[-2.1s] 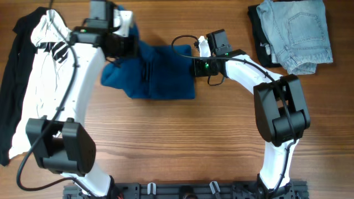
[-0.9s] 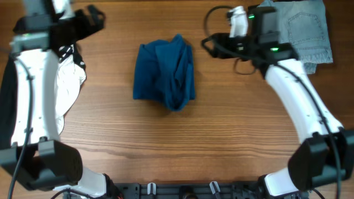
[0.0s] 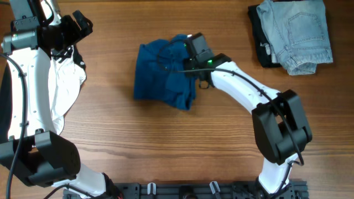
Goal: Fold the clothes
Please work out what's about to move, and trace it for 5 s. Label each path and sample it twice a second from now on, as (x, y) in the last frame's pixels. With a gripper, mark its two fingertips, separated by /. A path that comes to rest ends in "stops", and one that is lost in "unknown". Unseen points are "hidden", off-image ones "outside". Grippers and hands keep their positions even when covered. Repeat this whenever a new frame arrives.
dark blue shirt: (166, 72) (170, 72) (170, 73) (167, 74) (163, 75) (159, 77) (169, 62) (202, 34) (251, 21) (289, 15) (292, 21)
robot's left gripper: (70, 39)/(92, 24) (69, 39)/(91, 24) (68, 39)/(91, 24) (67, 39)/(90, 24) (66, 41)/(89, 26) (65, 41)/(89, 26) (65, 41)/(88, 26) (65, 42)/(89, 27) (65, 41)/(89, 27) (65, 42)/(89, 27) (70, 46)/(92, 31)
robot's right gripper: (194, 63)/(195, 63) (173, 56)/(192, 51) (182, 69)/(200, 64) (189, 66)/(211, 65) (191, 66)/(210, 68) (170, 71)/(180, 71) (174, 57)/(174, 57) (207, 14)/(209, 15) outside (307, 15)/(307, 17) (308, 37)/(320, 54)

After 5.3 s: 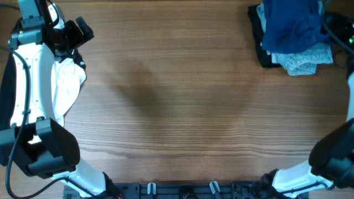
robot's left gripper: (70, 46)/(92, 31) (71, 49)/(93, 34) (72, 51)/(94, 37) (72, 51)/(94, 37) (72, 52)/(94, 37) (72, 51)/(94, 37) (72, 51)/(94, 37) (72, 52)/(94, 37) (69, 50)/(93, 35) (72, 30)/(107, 29) (79, 80)/(112, 81)
robot's right gripper: (326, 11)/(351, 20) (287, 32)/(310, 37) (298, 13)/(327, 14) (302, 33)/(333, 33) (263, 82)/(290, 85) (250, 102)/(278, 101) stops

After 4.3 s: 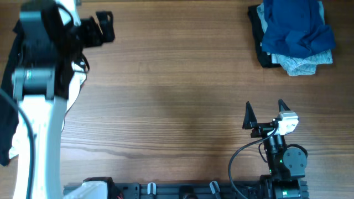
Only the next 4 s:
robot's left gripper: (78, 18)/(111, 15) (73, 65)/(107, 65) (83, 94)/(115, 95) (79, 98)/(113, 100) (82, 98)/(115, 100) (90, 104)/(120, 105) stops

